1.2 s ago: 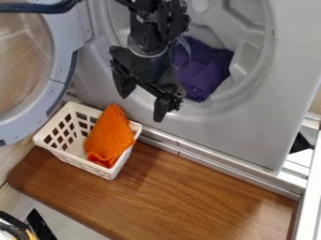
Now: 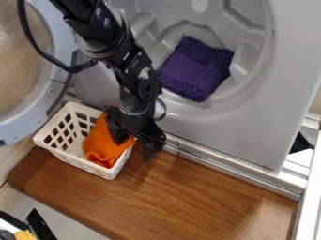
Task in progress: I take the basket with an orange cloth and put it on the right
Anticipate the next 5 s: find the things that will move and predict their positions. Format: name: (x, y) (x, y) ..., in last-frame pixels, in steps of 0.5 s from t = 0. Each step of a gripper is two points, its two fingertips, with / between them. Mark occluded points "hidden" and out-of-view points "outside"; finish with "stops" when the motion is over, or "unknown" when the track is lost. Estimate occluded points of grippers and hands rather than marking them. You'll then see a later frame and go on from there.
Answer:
white plastic basket: (88, 140) (88, 140) (86, 140) (87, 139) (101, 130) (132, 134) (165, 161) (192, 185) (201, 189) (210, 194) (212, 194)
orange cloth: (109, 137) (102, 141) (99, 141) (102, 138) (116, 131) (147, 136) (181, 161) (209, 185) (214, 191) (220, 198) (221, 199)
black robot gripper: (117, 144)/(146, 161) (114, 152)/(137, 165) (116, 156)/(126, 164) (116, 145)/(125, 151) (133, 136)/(142, 143) (167, 144)/(177, 152) (205, 175)/(216, 183) (235, 203)/(248, 212) (235, 204)/(255, 220) (235, 205)/(261, 229) (233, 209)/(263, 234)

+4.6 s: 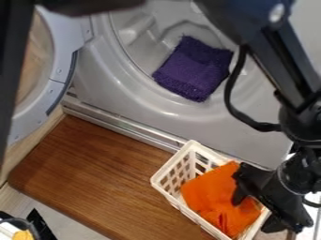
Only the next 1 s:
black robot gripper: (235, 205)/(263, 231) (233, 210)/(263, 235) (231, 214)/(264, 238)

